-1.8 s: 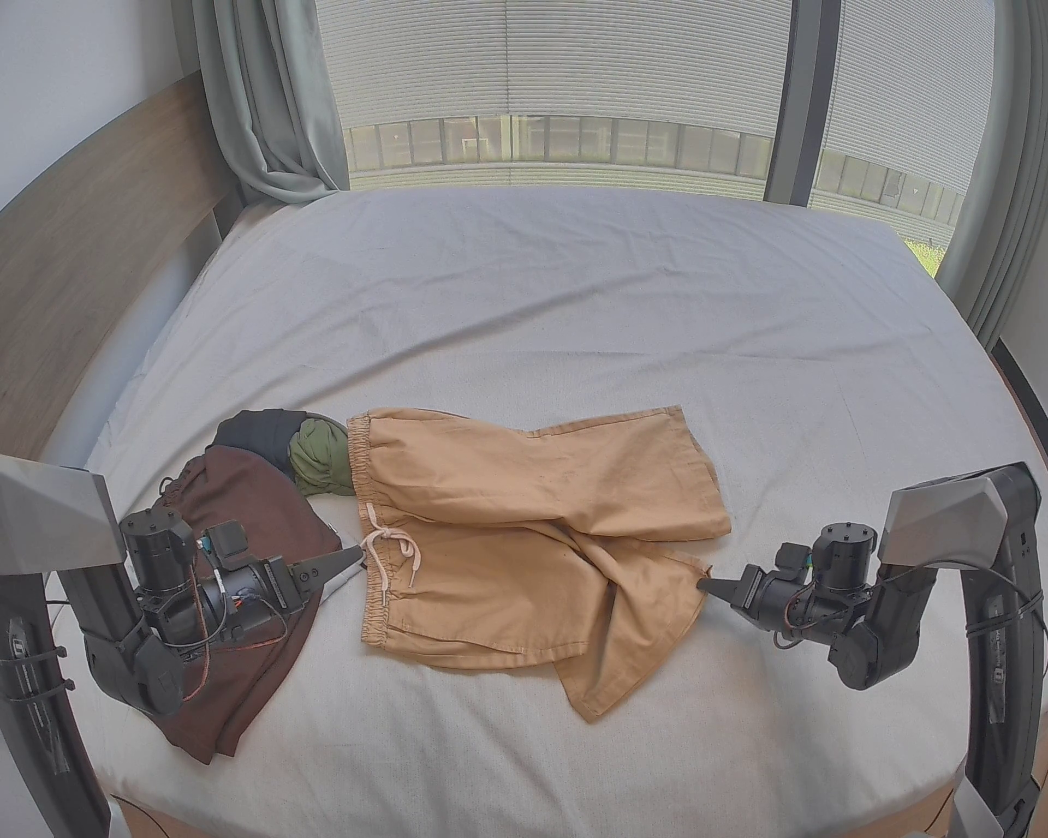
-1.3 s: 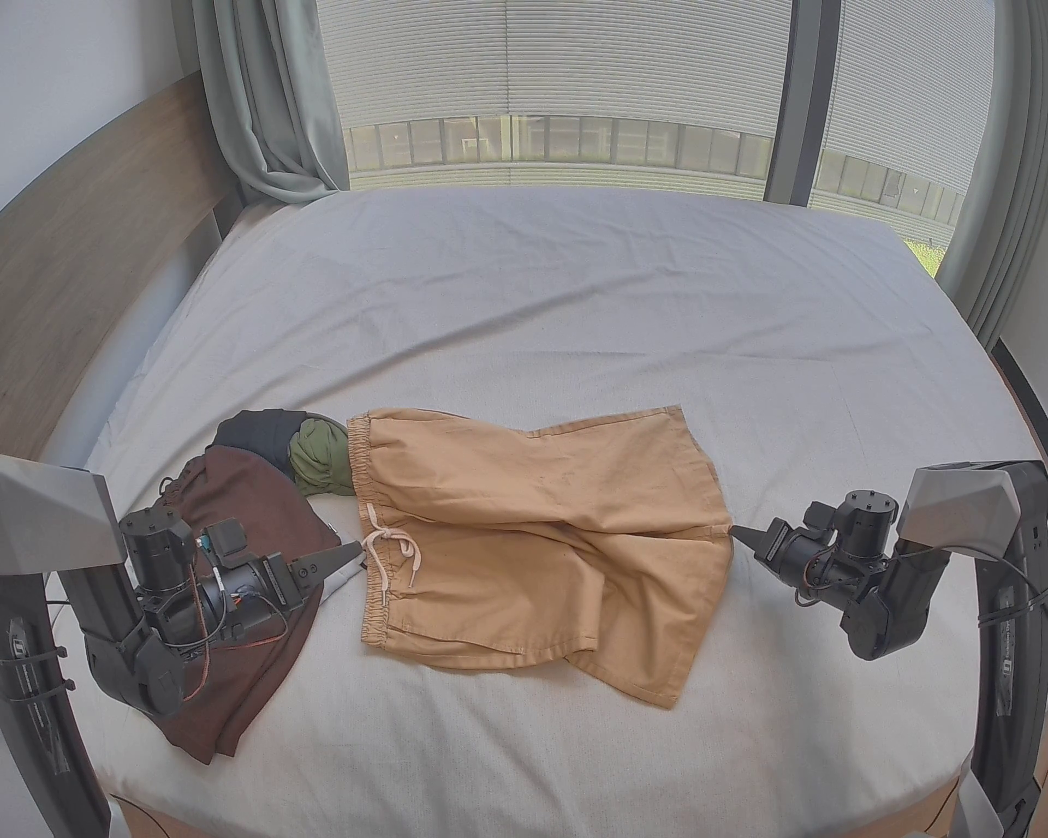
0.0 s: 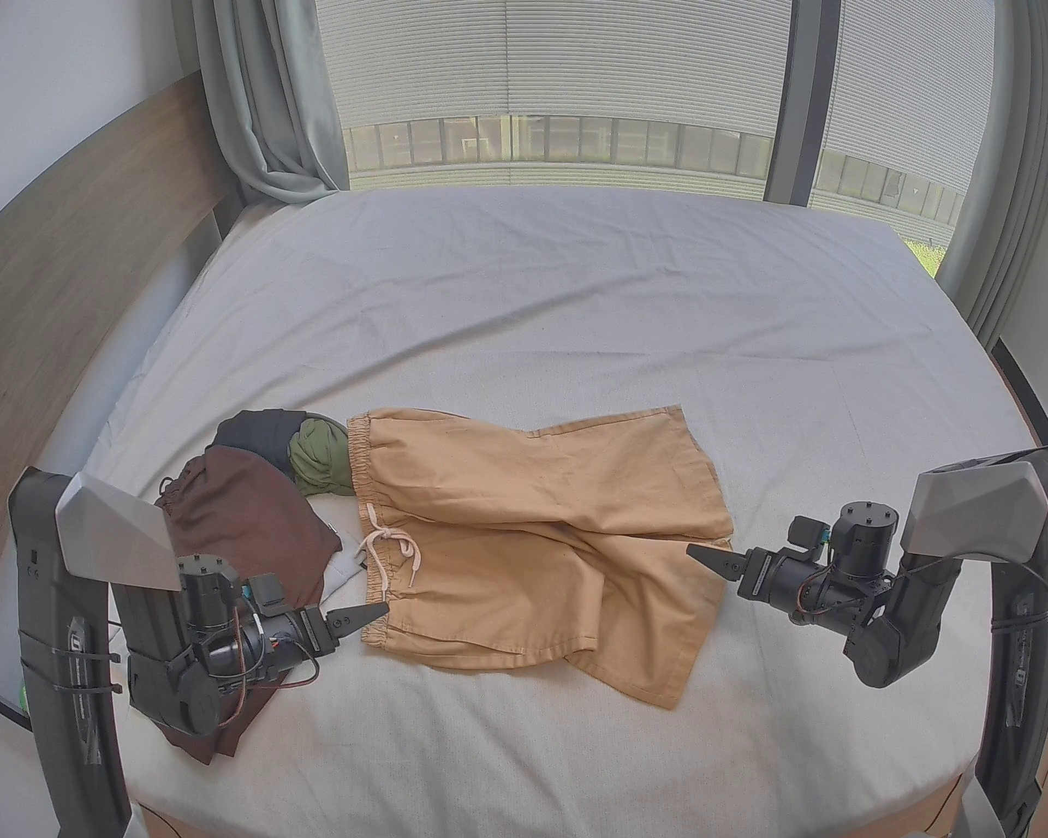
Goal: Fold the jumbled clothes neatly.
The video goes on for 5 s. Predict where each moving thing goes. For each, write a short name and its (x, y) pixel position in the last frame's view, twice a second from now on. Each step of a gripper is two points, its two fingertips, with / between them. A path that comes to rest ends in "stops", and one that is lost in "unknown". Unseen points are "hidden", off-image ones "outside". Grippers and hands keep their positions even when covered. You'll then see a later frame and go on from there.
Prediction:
robot's left gripper: (346, 620)/(386, 608) (359, 625)/(398, 613) (367, 628)/(409, 616) (383, 625)/(396, 621) (385, 621)/(388, 620) (384, 622)/(387, 621) (383, 621)/(387, 619) (383, 620)/(386, 619) (381, 617)/(385, 615) (373, 622)/(376, 621) (353, 638)/(356, 636)
robot's right gripper: (692, 544)/(733, 554) (695, 538)/(736, 548) (712, 523)/(752, 535) (712, 527)/(751, 539) (683, 604)/(729, 607) (659, 664)/(707, 661) (640, 671)/(687, 665) (638, 696)/(682, 688) (663, 693)/(666, 693) (686, 710)/(689, 710) (703, 696)/(706, 696)

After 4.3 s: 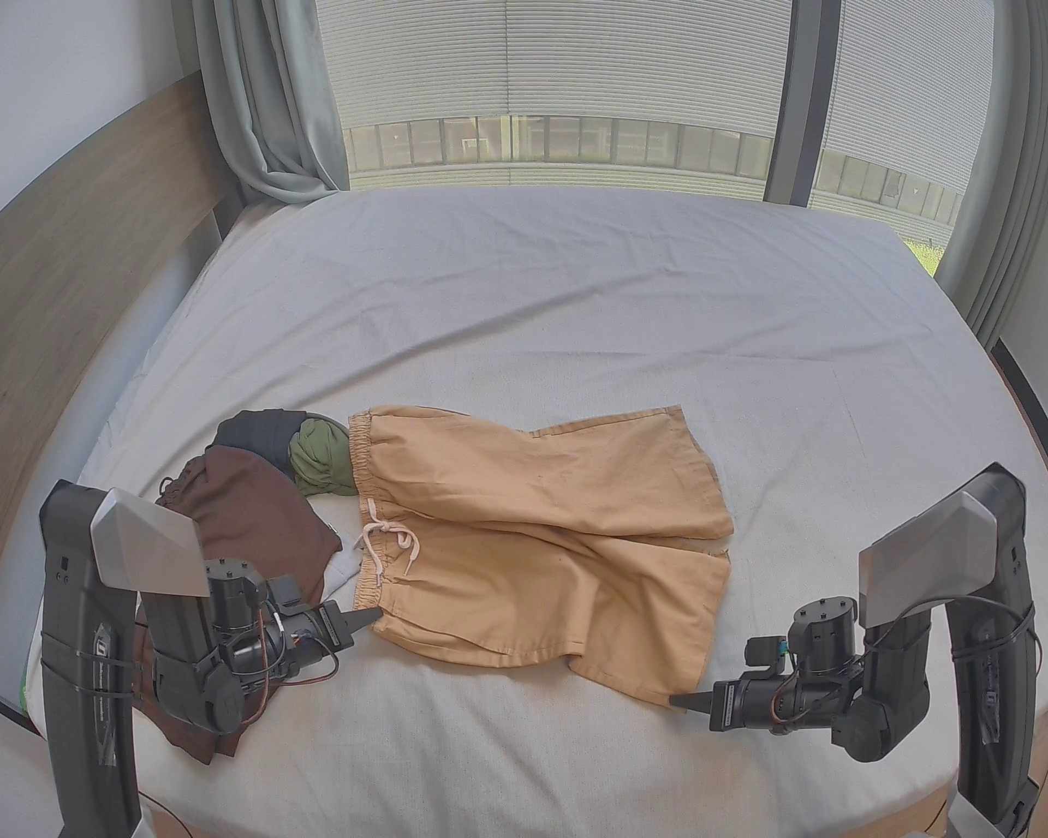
tan drawstring shorts: (539, 545) (539, 556) (539, 567) (539, 577) (539, 586) stops
robot's left gripper: (373, 611)/(377, 610) (362, 634)/(364, 632) (346, 649)/(348, 647) (341, 659)/(343, 657) (333, 690)/(336, 689) (333, 696)/(337, 695) (317, 658)/(346, 642) (309, 646)/(339, 630) (310, 684)/(349, 676) (326, 689)/(348, 685) (335, 687)/(338, 686)
robot's right gripper: (676, 698)/(678, 698) (698, 694)/(700, 694) (710, 704)/(712, 703) (723, 720)/(726, 720) (734, 714)/(737, 714) (734, 718)/(738, 717) (727, 667)/(773, 664) (733, 639)/(778, 636) (729, 643)/(774, 640) (729, 651)/(774, 647) (711, 694)/(758, 687)

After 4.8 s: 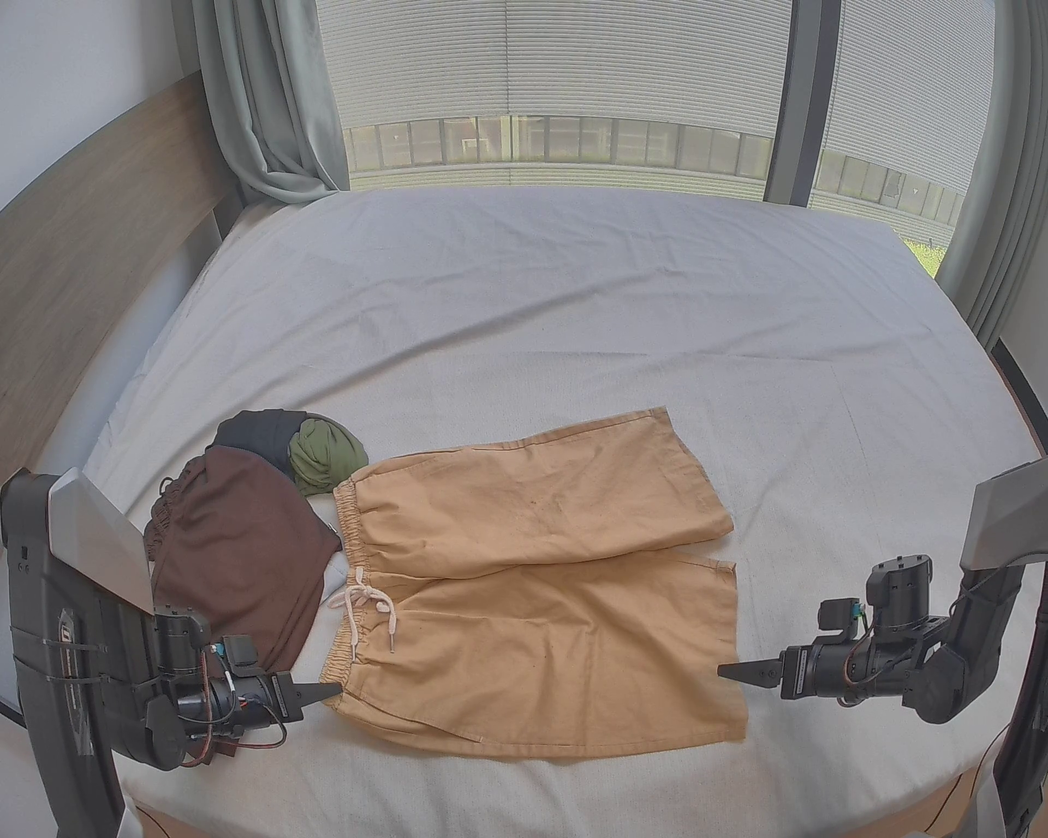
tan drawstring shorts: (539, 591) (539, 591) (539, 591) (539, 591) (539, 591) (539, 591) (539, 589) (537, 576) (534, 556) (534, 544) (534, 541)
robot's left gripper: (335, 687)/(338, 687) (335, 687)/(338, 686) (335, 686)/(338, 685) (335, 686)/(338, 685) (334, 685)/(337, 685) (334, 685)/(337, 685) (339, 683)/(342, 682) (336, 651)/(338, 649) (329, 620)/(330, 618) (323, 611)/(324, 608) (322, 608)/(323, 606)
robot's right gripper: (719, 671)/(765, 666) (704, 718)/(752, 707) (699, 727)/(746, 713) (722, 730)/(724, 729) (722, 730)/(724, 729) (722, 730)/(724, 729) (727, 718)/(729, 717) (740, 656)/(743, 656) (755, 601)/(757, 601) (762, 584)/(764, 583) (767, 569)/(769, 569)

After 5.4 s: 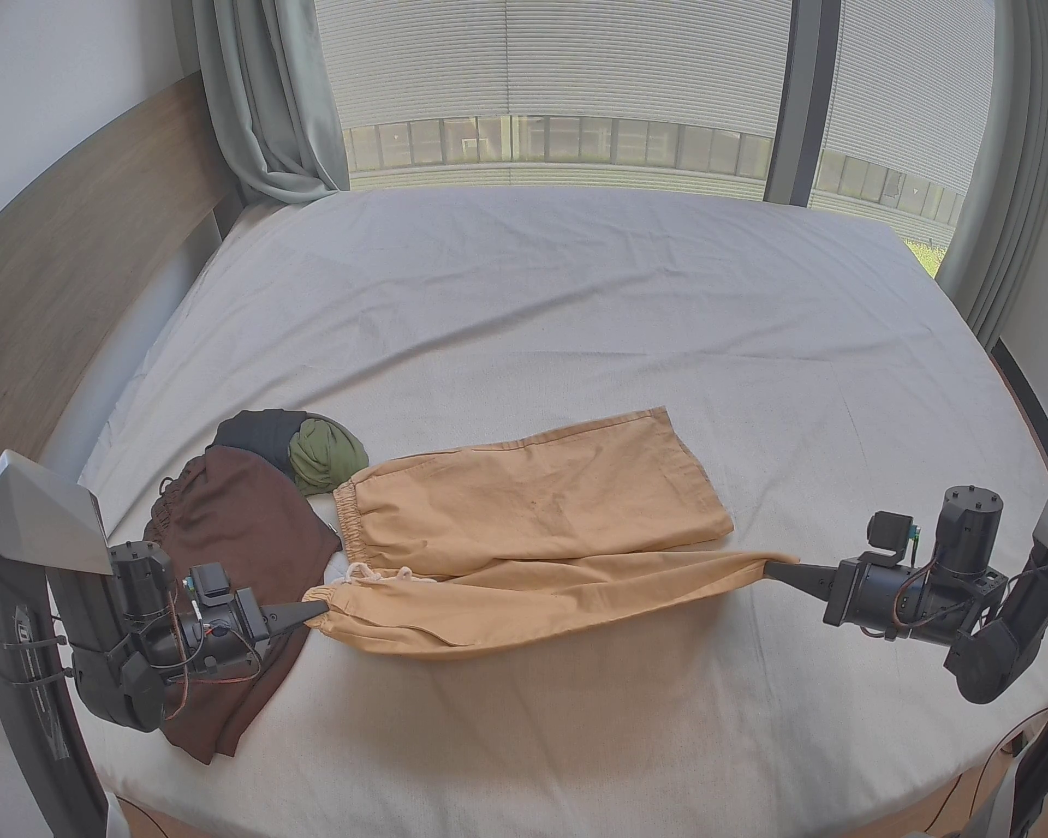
tan drawstring shorts: (535, 540) (536, 536) (537, 534) (539, 532) (544, 520) (552, 504) (552, 497) (550, 494) (547, 494) (544, 495) (537, 496)
robot's left gripper: (321, 606)/(323, 604) (319, 602)/(321, 600) (318, 602)/(320, 599) (317, 601)/(318, 599) (310, 588)/(311, 585) (313, 529)/(314, 526) (323, 486)/(324, 483) (325, 475)/(326, 472) stops
robot's right gripper: (770, 562)/(772, 562) (774, 554)/(776, 554) (776, 555)/(778, 555) (778, 546)/(780, 546) (776, 504)/(778, 504) (763, 446)/(765, 447) (739, 410)/(741, 411) (724, 395)/(726, 396) (710, 396)/(712, 397) (700, 402)/(702, 403) (688, 393)/(709, 403)

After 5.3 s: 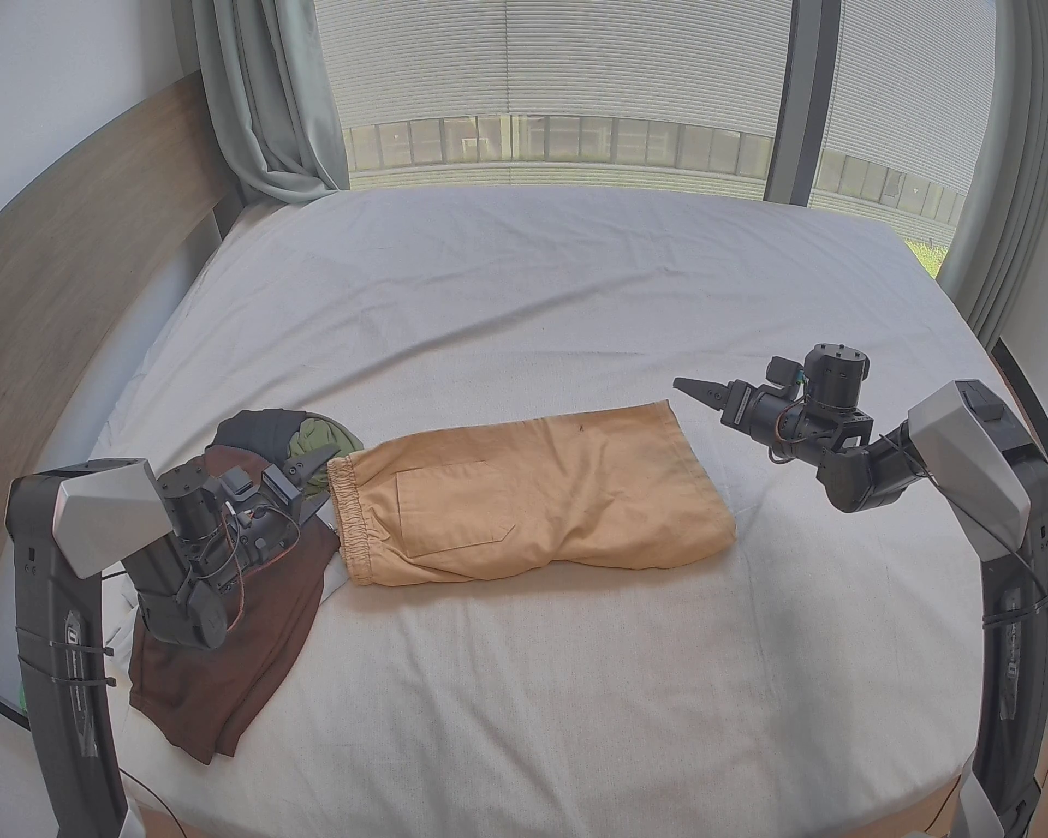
robot's left gripper: (322, 492)/(333, 447) (320, 489)/(321, 437) (292, 462)/(308, 443) (273, 461)/(312, 492) (268, 468)/(316, 501) (267, 476)/(314, 507) (268, 483)/(315, 512) (266, 483)/(314, 512) (264, 484)/(311, 512) (267, 490)/(314, 518) (269, 495)/(316, 522)
robot's right gripper: (679, 381)/(718, 399) (699, 404)/(739, 424) (711, 471)/(747, 483) (710, 493)/(744, 503) (705, 525)/(739, 536) (683, 549)/(721, 558) (647, 560)/(687, 572) (604, 544)/(645, 559) (583, 522)/(625, 540) (607, 531)/(612, 534) (607, 535)/(610, 536)

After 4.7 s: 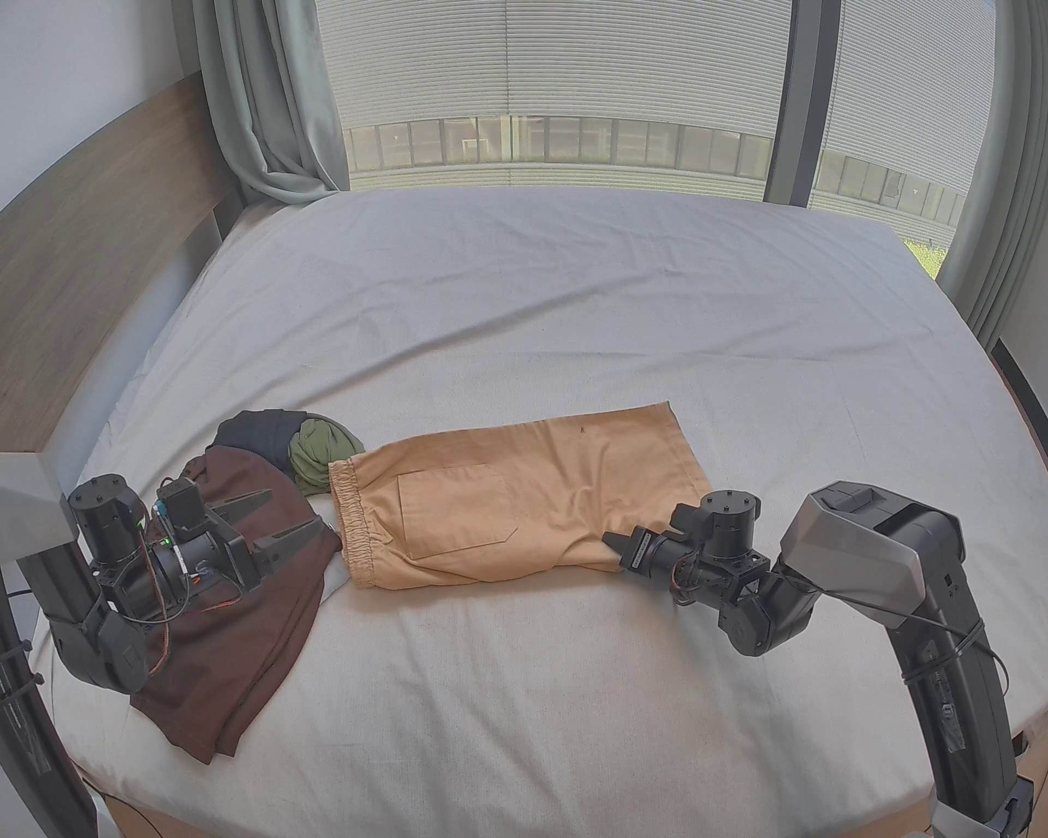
tan drawstring shorts: (534, 499) (535, 500) (537, 505) (546, 526) (555, 547) (570, 569) (590, 593) (609, 617) stops
robot's left gripper: (269, 493)/(316, 520) (269, 496)/(316, 523) (271, 501)/(318, 528) (272, 505)/(319, 531) (270, 505)/(316, 530) (266, 504)/(312, 529) (270, 509)/(315, 534) (314, 525)/(351, 529) (353, 572)/(385, 578) (376, 618)/(409, 624) (394, 640)/(427, 644)
robot's right gripper: (608, 535)/(611, 536) (606, 535)/(609, 537) (604, 541)/(608, 542) (610, 564)/(614, 564) (630, 601)/(634, 601) (660, 625)/(664, 625) (704, 659)/(707, 658) (683, 695)/(739, 685) (649, 760)/(705, 728) (635, 693)/(685, 672) (656, 658)/(704, 645)

